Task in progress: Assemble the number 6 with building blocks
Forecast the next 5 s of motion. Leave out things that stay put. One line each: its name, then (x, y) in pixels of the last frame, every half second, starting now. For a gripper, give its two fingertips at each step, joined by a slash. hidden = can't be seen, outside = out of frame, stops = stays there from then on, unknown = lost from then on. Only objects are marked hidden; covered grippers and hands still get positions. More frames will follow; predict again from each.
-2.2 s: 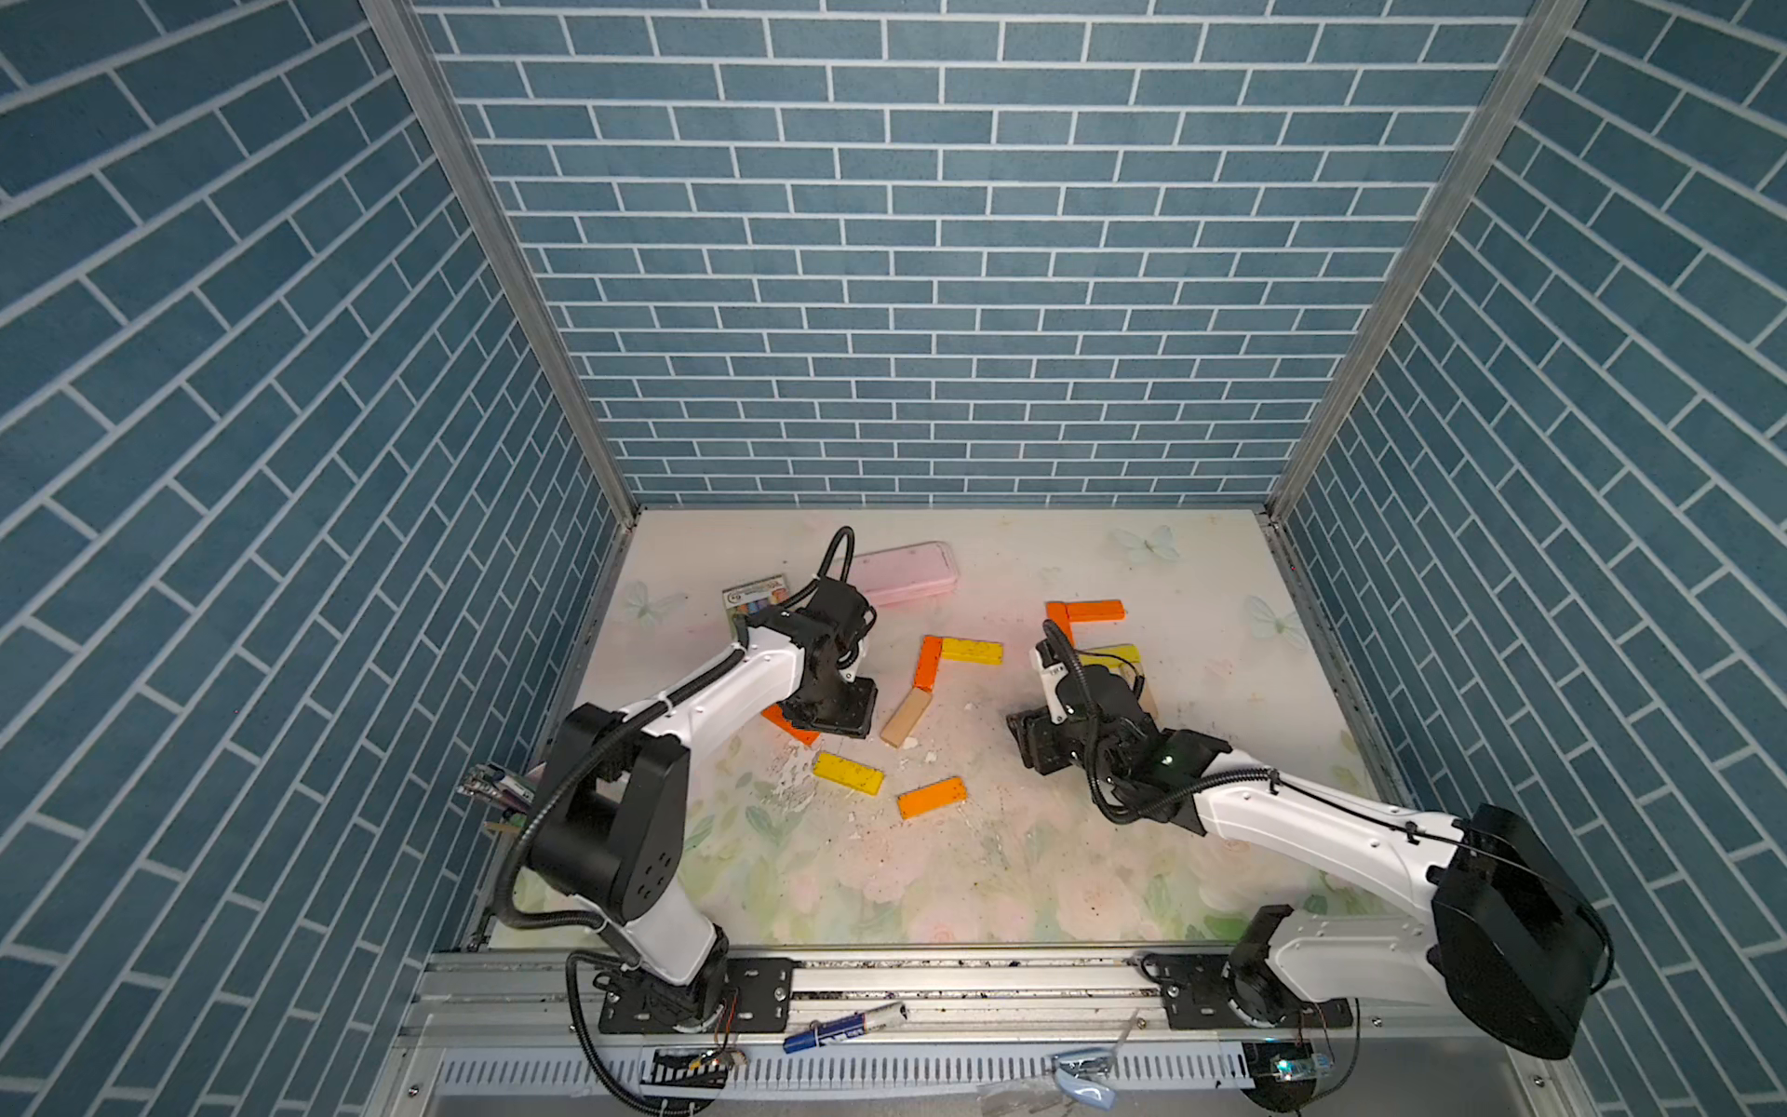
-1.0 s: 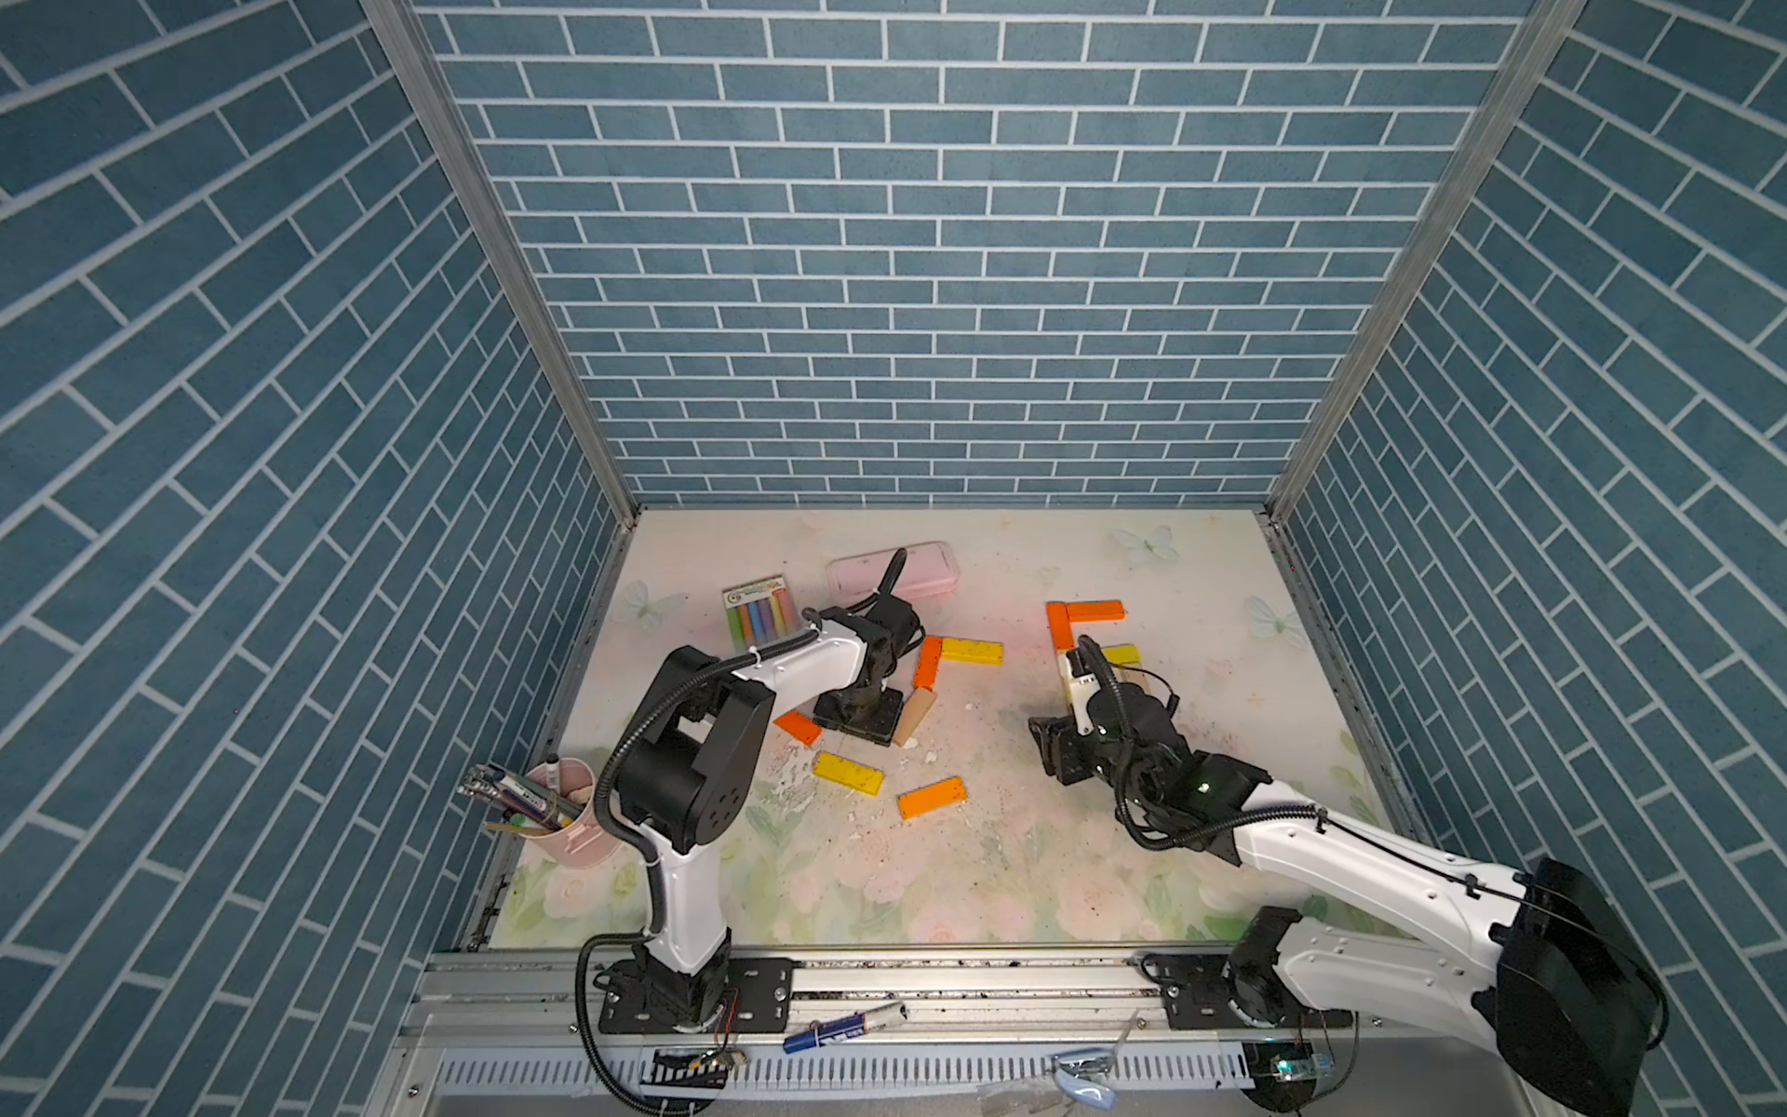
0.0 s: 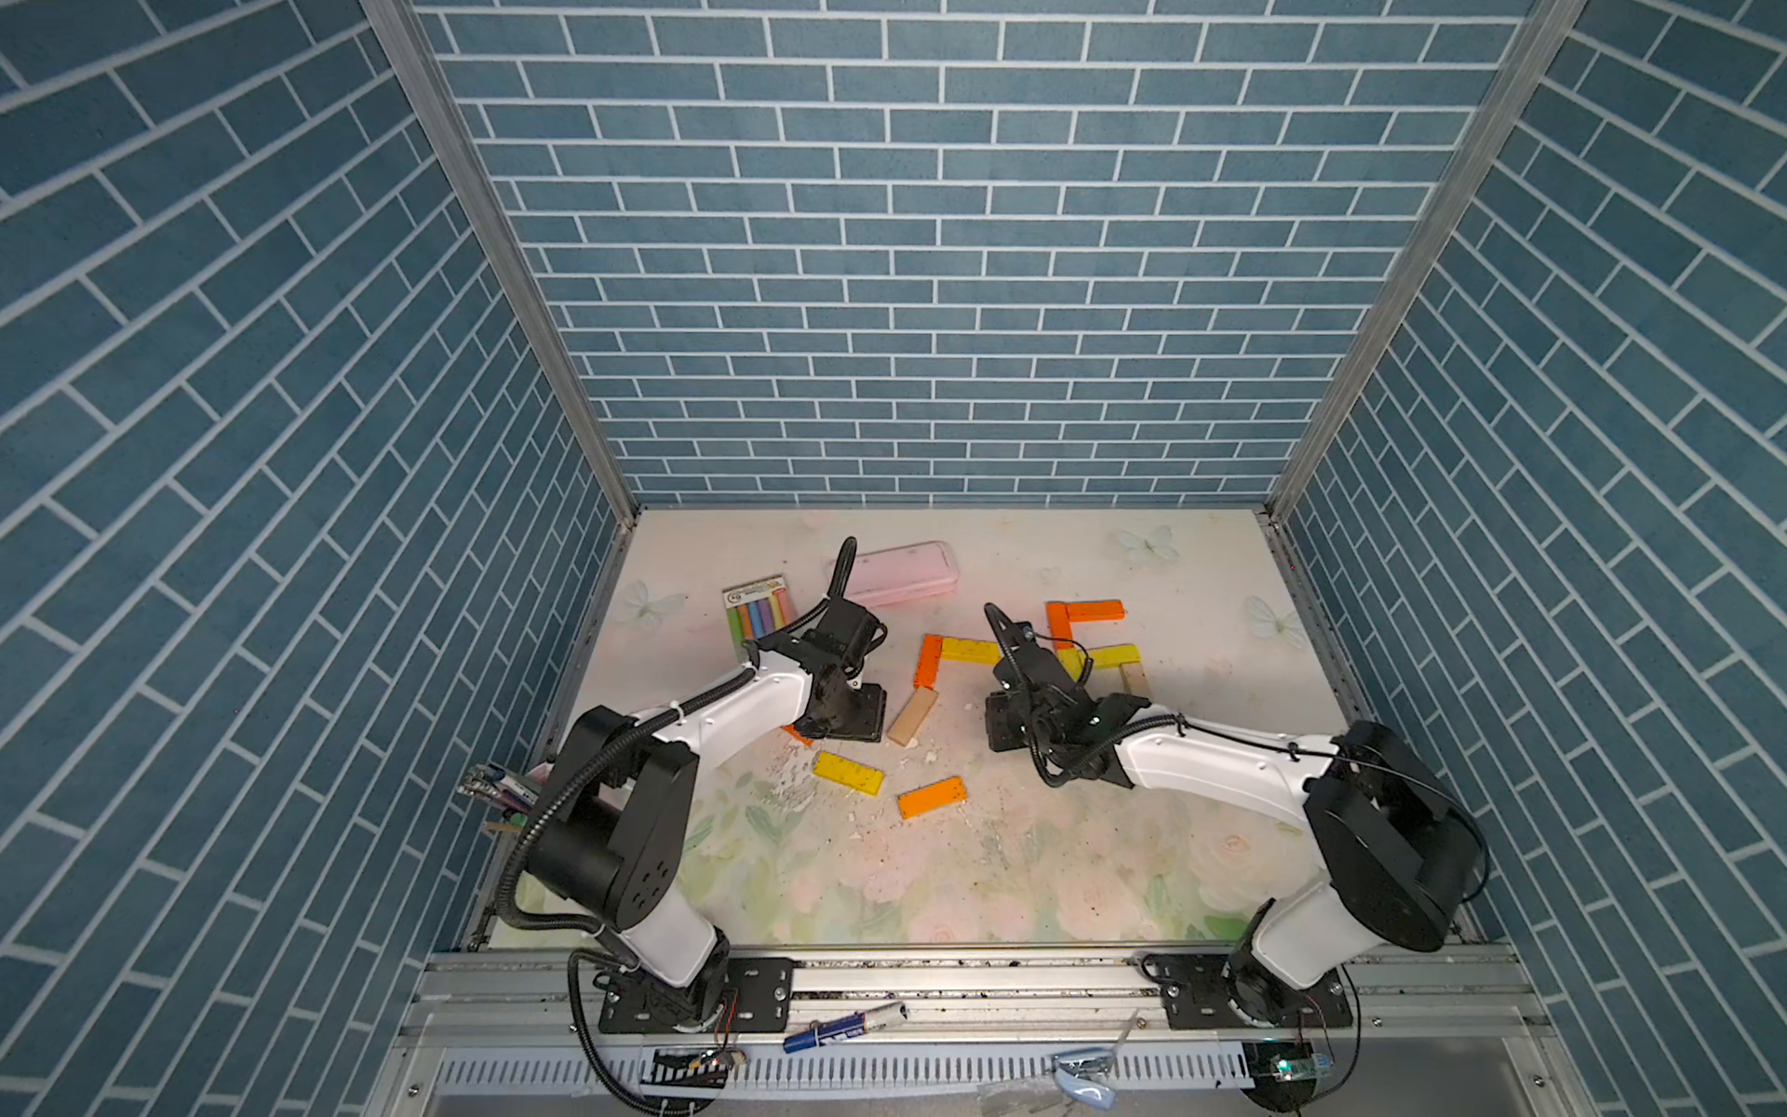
robot's right gripper: (987, 709)/(1005, 707) (964, 715)/(979, 717) (948, 710)/(968, 715) (938, 707)/(967, 714) stops

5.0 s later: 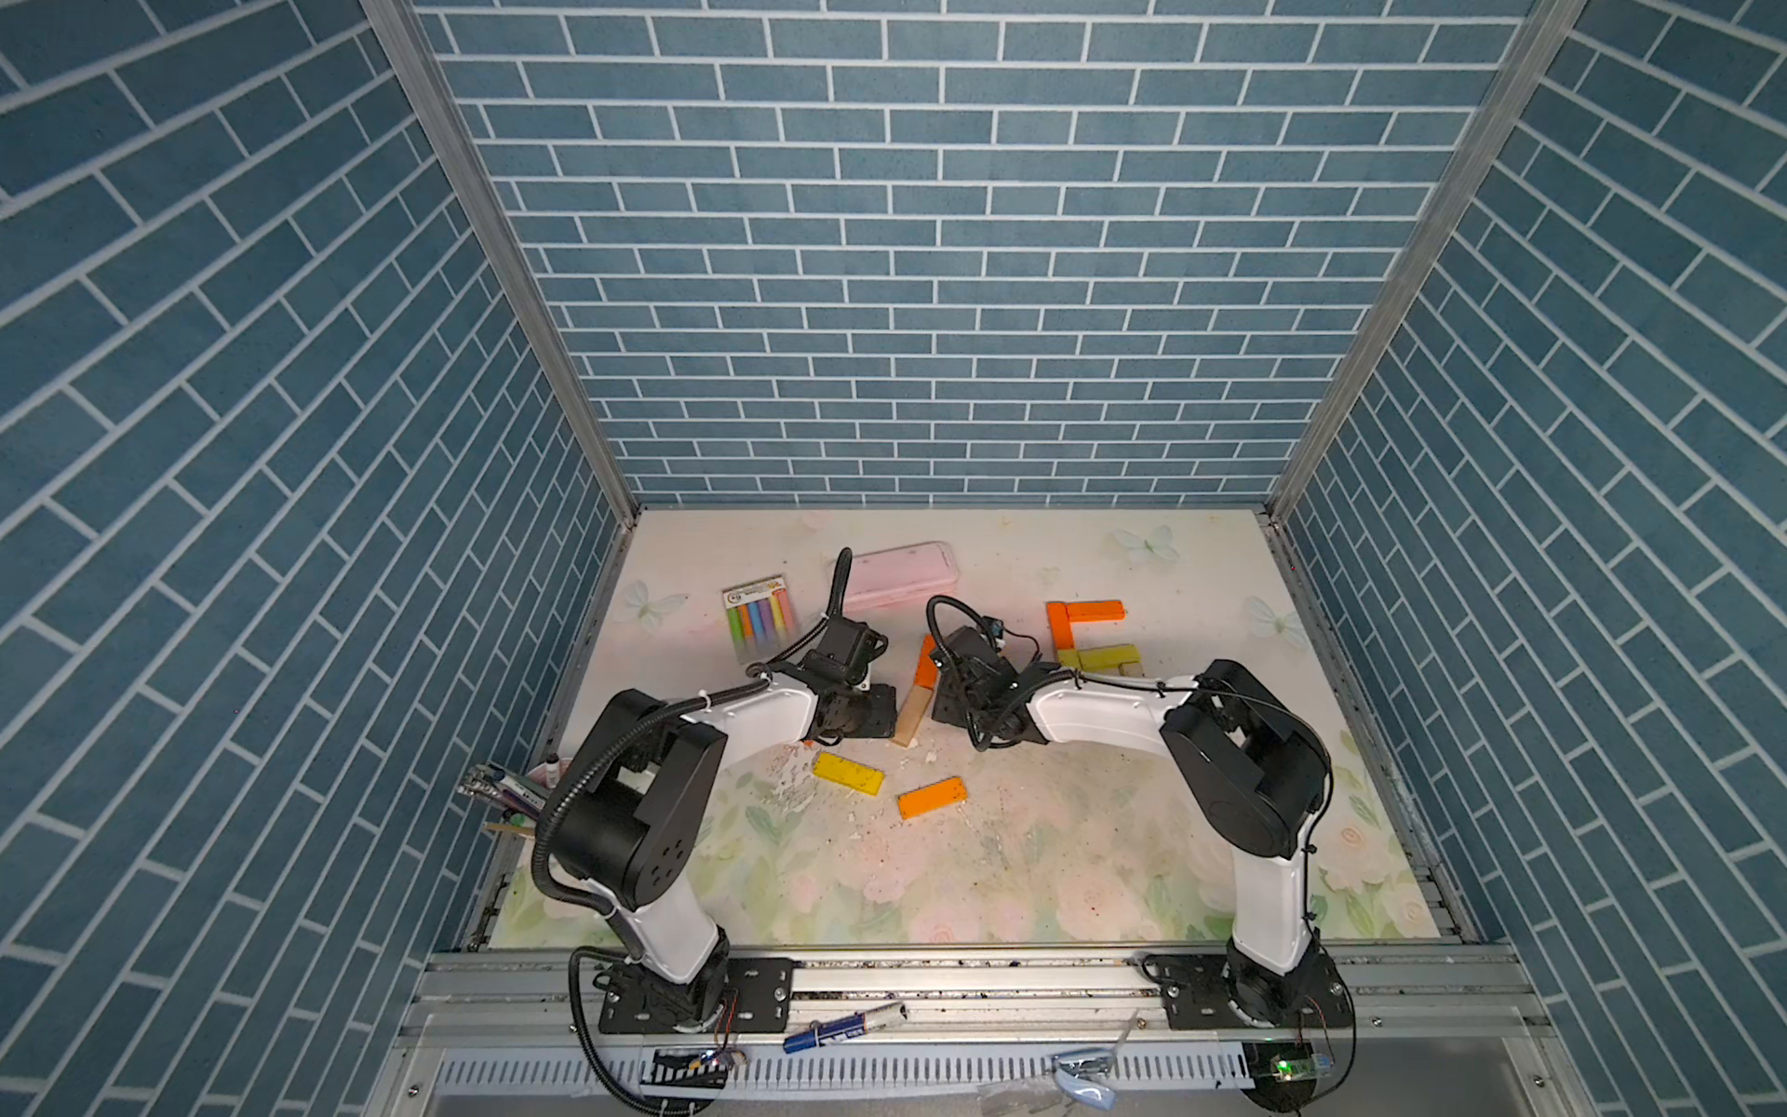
robot's left gripper: (858, 719)/(895, 718) (853, 744)/(891, 746) (863, 740)/(903, 746) (880, 738)/(920, 744) (890, 743)/(930, 750) (892, 744)/(932, 751) (894, 740)/(934, 747) (887, 726)/(927, 732) (871, 717)/(910, 721) (870, 721)/(909, 722) (882, 735)/(920, 736)
robot's right gripper: (939, 697)/(970, 705) (966, 677)/(996, 679) (1017, 684)/(1049, 685) (1031, 689)/(1064, 689) (1035, 691)/(1069, 691) (1036, 693)/(1070, 693) (1036, 693)/(1070, 693) (1036, 701)/(1071, 700) (1035, 706)/(1069, 702) (999, 718)/(1030, 705) (998, 724)/(1030, 711)

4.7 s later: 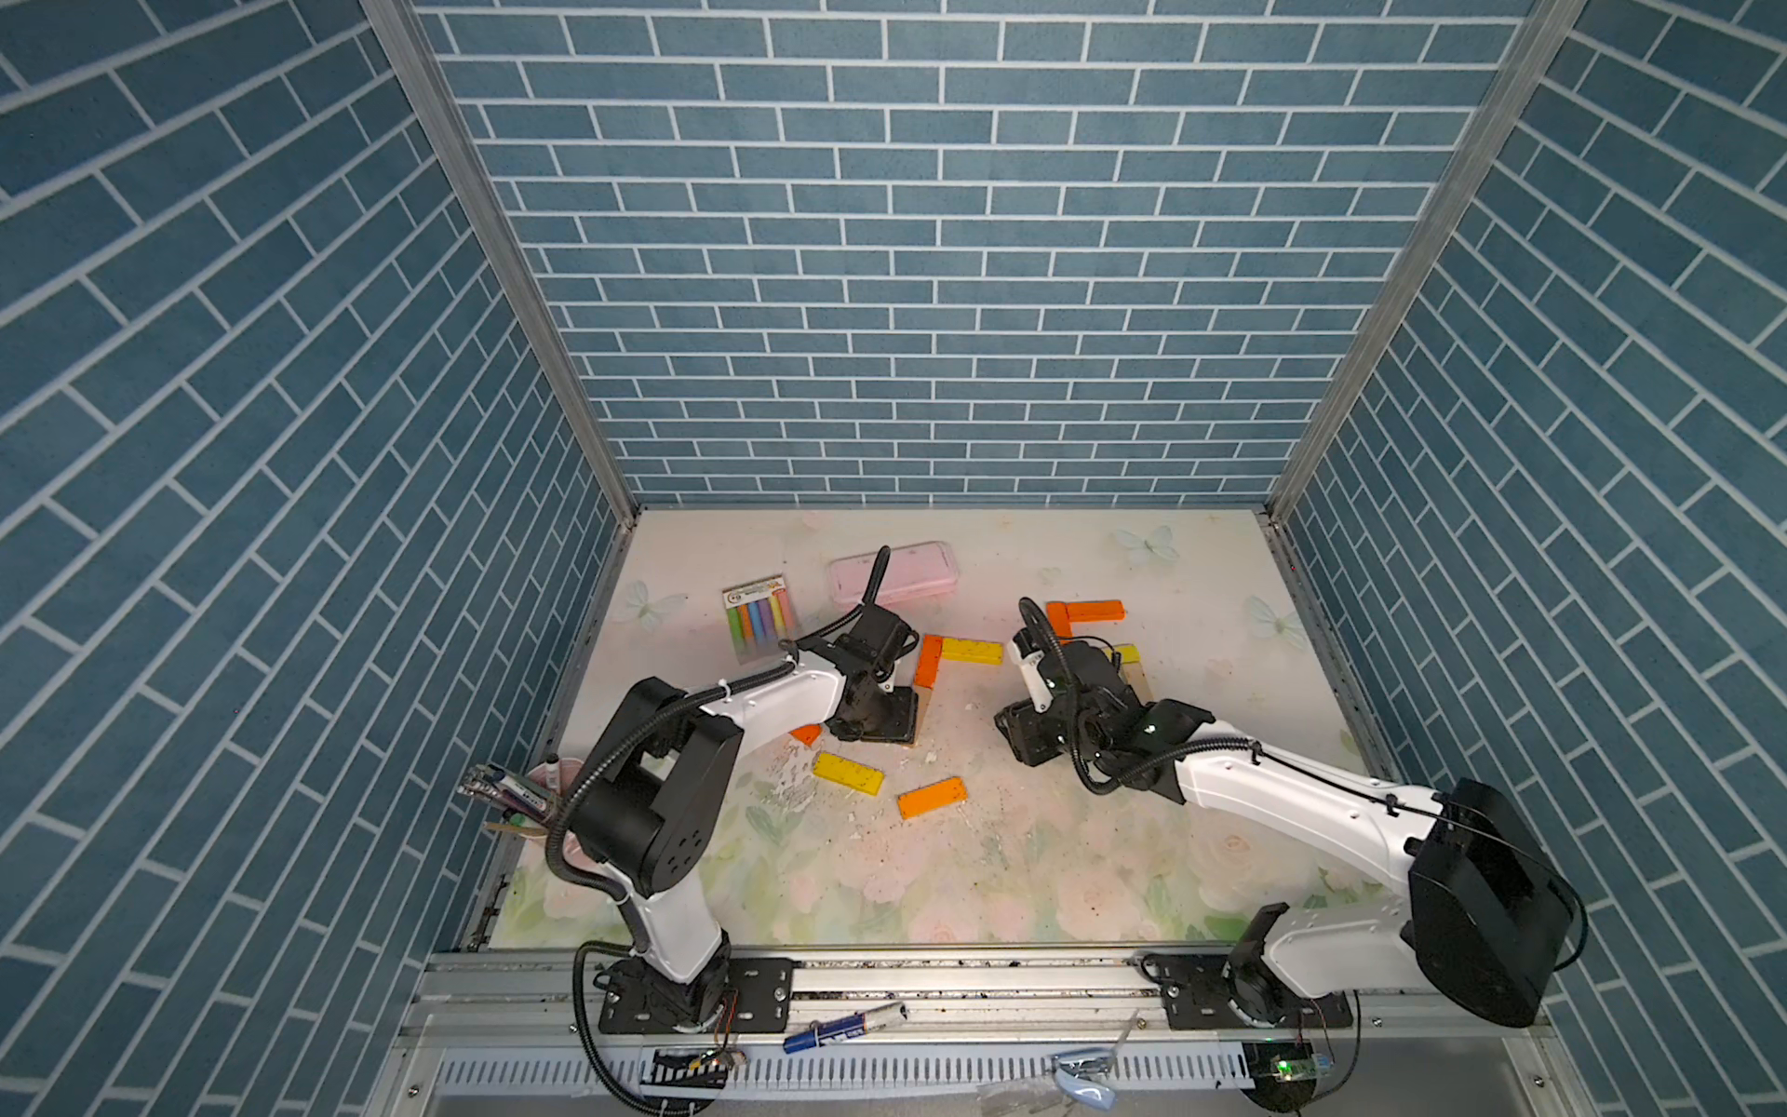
robot's left gripper: (875, 729)/(913, 731) (889, 736)/(927, 737) (896, 737)/(934, 737) (898, 738)/(936, 739) (897, 741)/(935, 742) (859, 672)/(904, 673) (803, 682)/(858, 681) stops
robot's right gripper: (997, 720)/(1028, 708) (998, 727)/(1029, 714) (996, 729)/(1027, 716) (996, 730)/(1027, 717) (995, 731)/(1027, 718) (987, 722)/(1015, 700) (945, 807)/(959, 769) (931, 811)/(936, 771) (931, 823)/(929, 783) (935, 813)/(932, 794) (983, 753)/(983, 734)

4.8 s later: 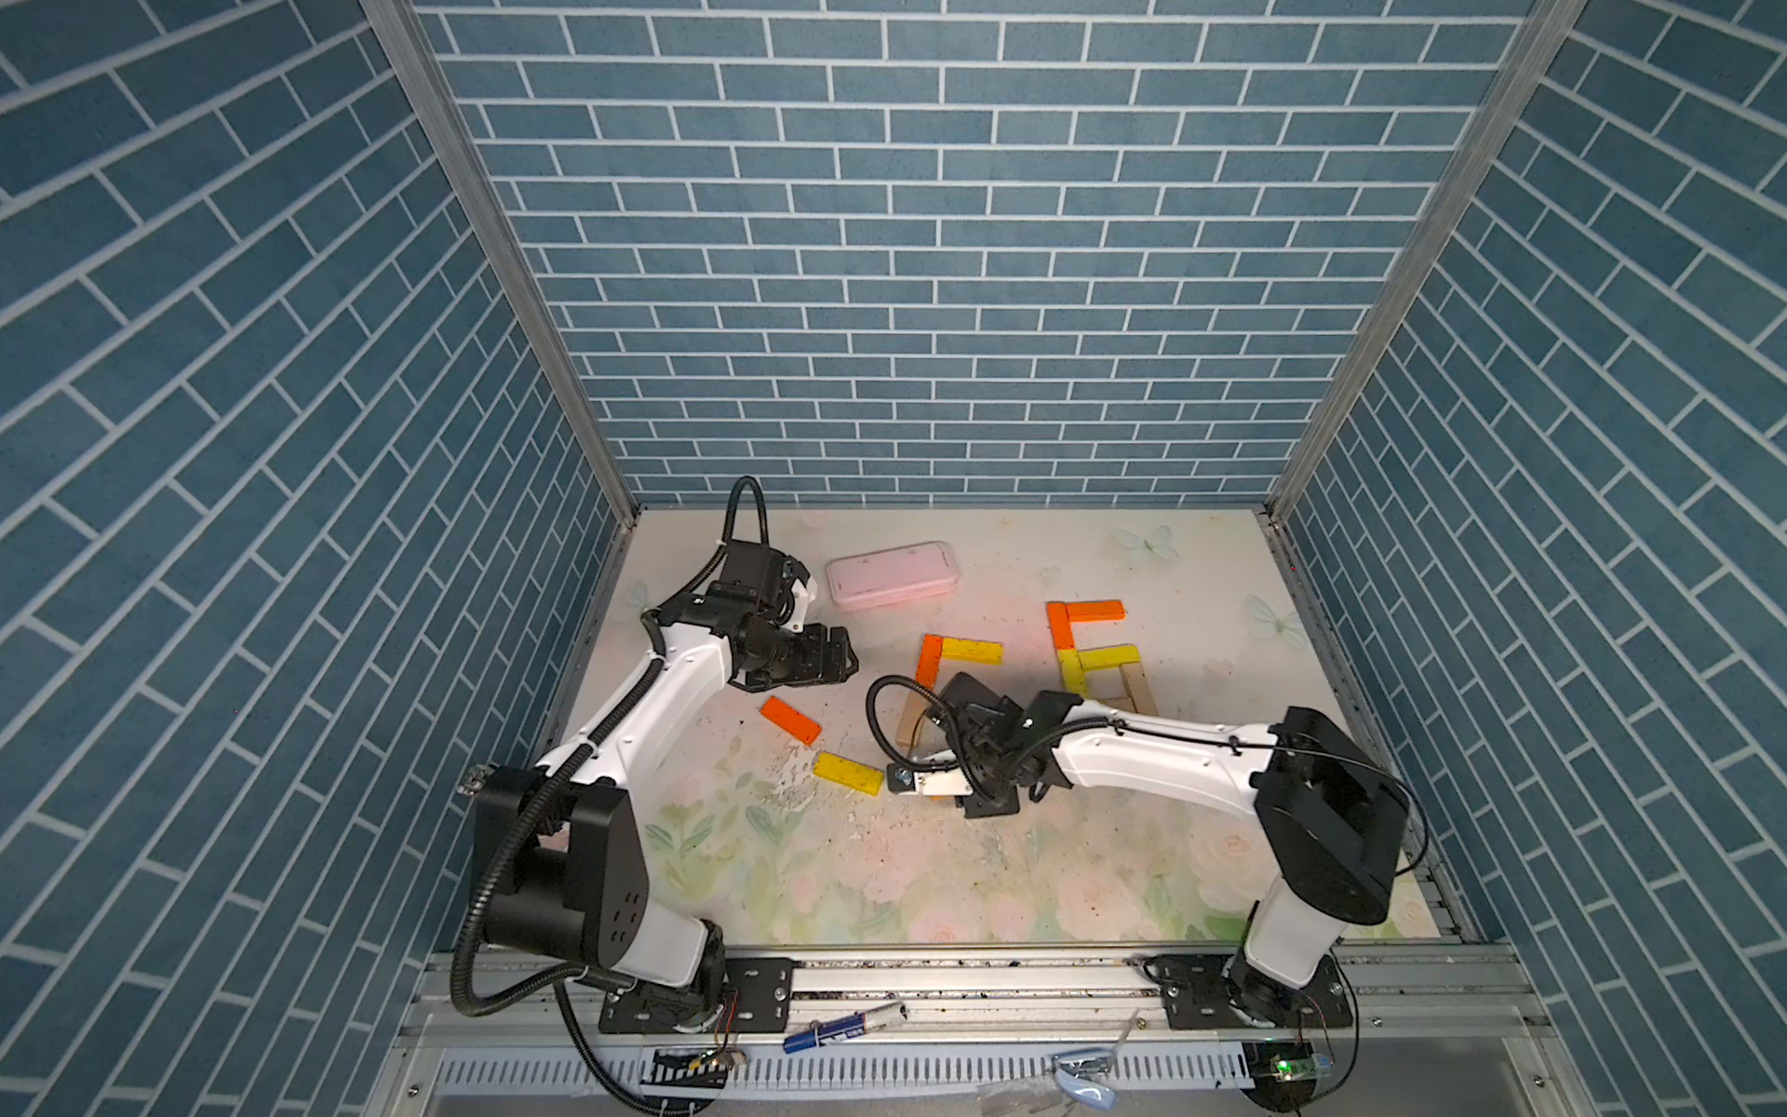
robot's right gripper: (962, 794)/(960, 774) (995, 722)/(996, 703) (970, 721)/(971, 704) stops

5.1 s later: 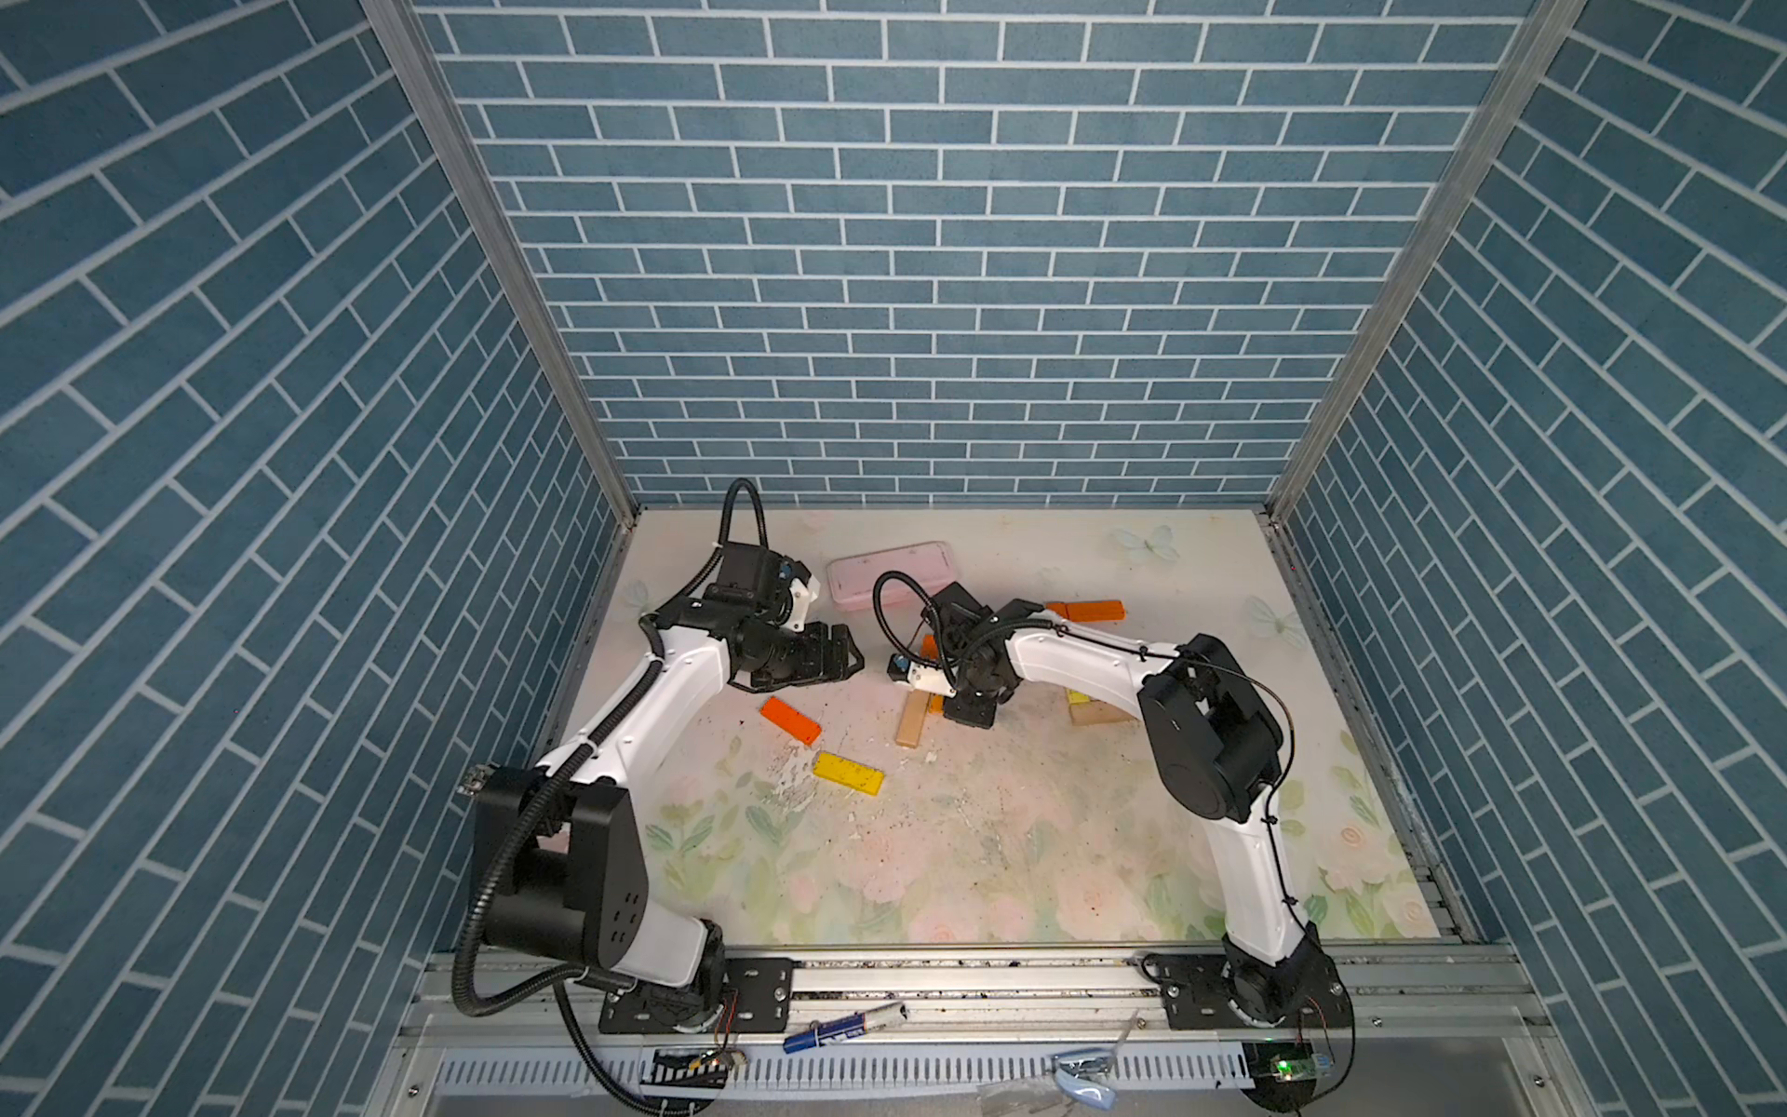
yellow block: (849, 771) (849, 771) (849, 771) (849, 771) (849, 771) (849, 771) (849, 771) (849, 771) (891, 752) (938, 729) hidden
robot's left gripper: (810, 672)/(862, 663) (805, 671)/(858, 661) (786, 667)/(842, 657) (749, 661)/(807, 640) (723, 662)/(786, 639) (705, 669)/(771, 645) (702, 669)/(766, 643) (699, 670)/(761, 641) (702, 668)/(764, 638) (716, 663)/(777, 635) (728, 663)/(791, 639)
robot's right gripper: (958, 717)/(961, 701) (954, 721)/(962, 686) (953, 697)/(970, 661) (957, 673)/(987, 649) (900, 692)/(928, 669) (863, 762)/(885, 733) (849, 783)/(870, 752) (841, 785)/(855, 764) (876, 779)/(891, 764) (961, 738)/(982, 736) (968, 780)/(989, 783)

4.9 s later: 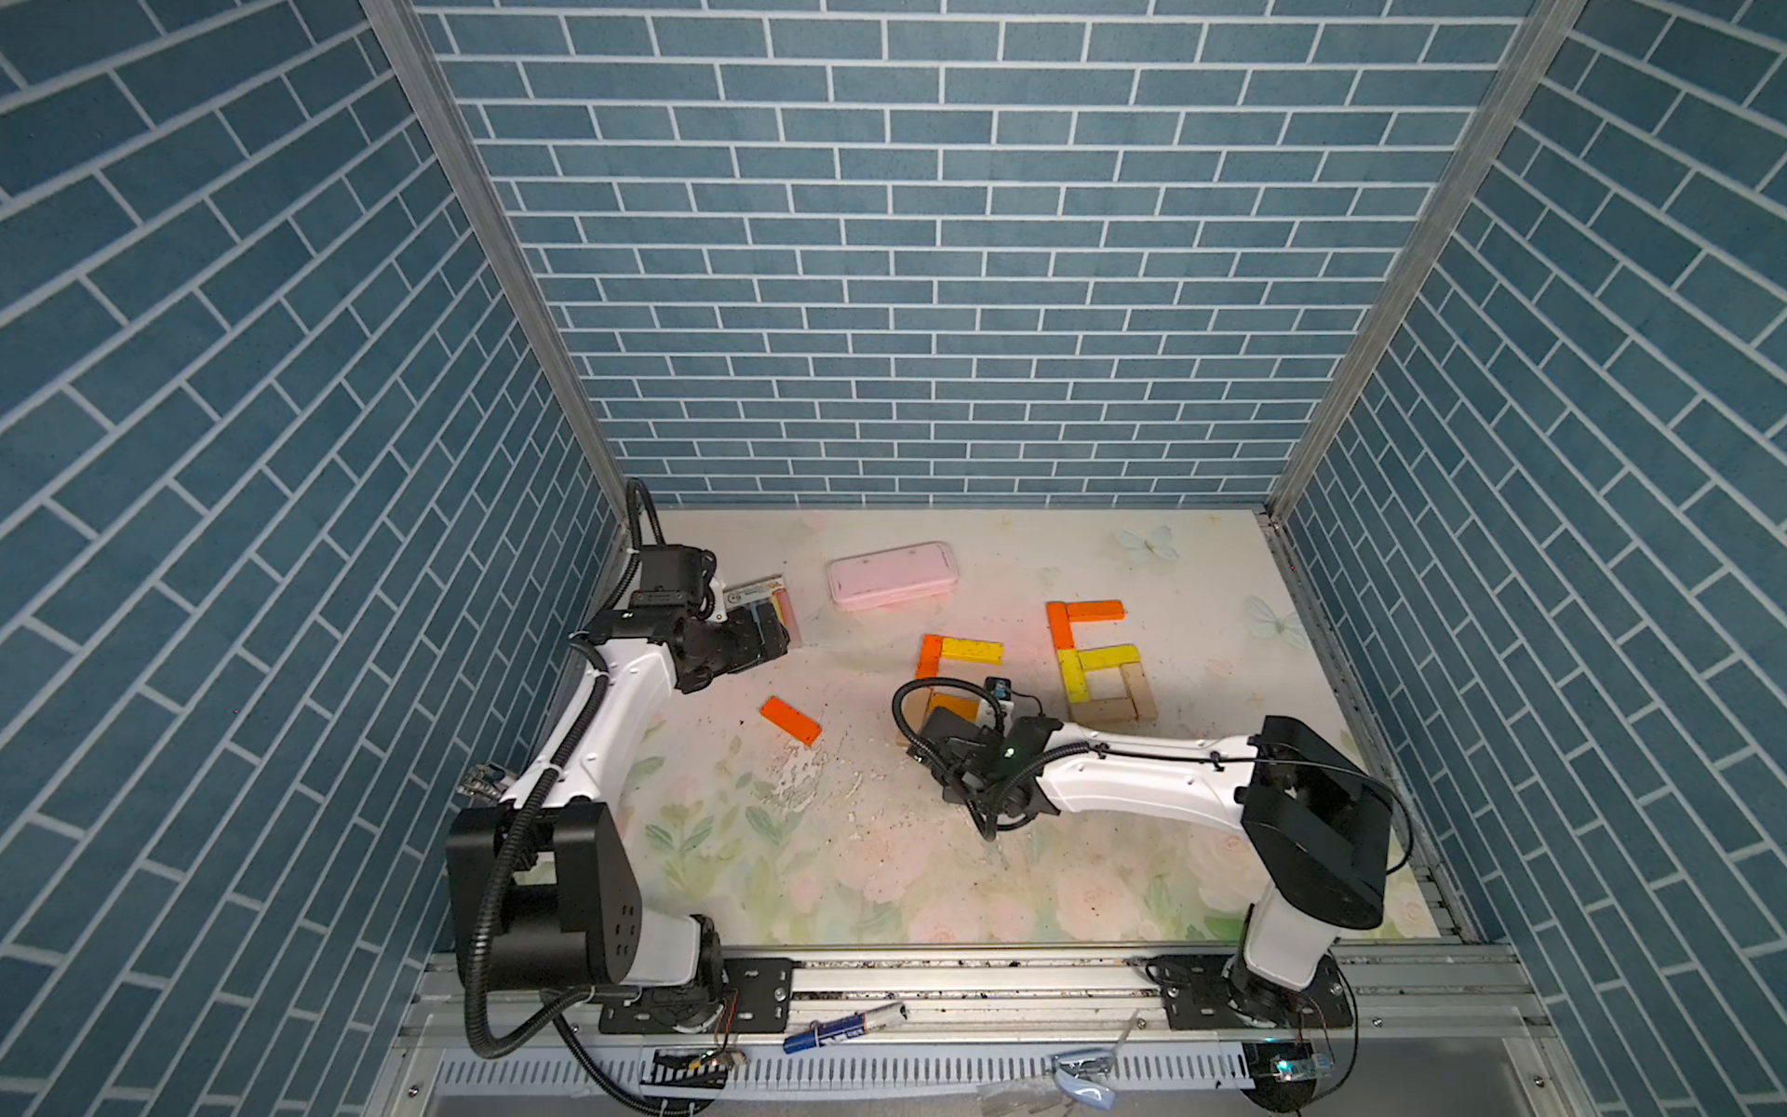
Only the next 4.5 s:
robot's left gripper: (725, 663)/(787, 637) (730, 664)/(793, 640) (747, 668)/(809, 651) (853, 703)/(906, 711) (936, 756)/(981, 769) (949, 769)/(983, 777) stops
robot's right gripper: (968, 771)/(988, 774) (958, 769)/(981, 774) (967, 713)/(1001, 719) (1104, 638)/(1130, 650) (1124, 625)/(1144, 635) (1127, 622)/(1148, 630) (1121, 628)/(1141, 635) stops

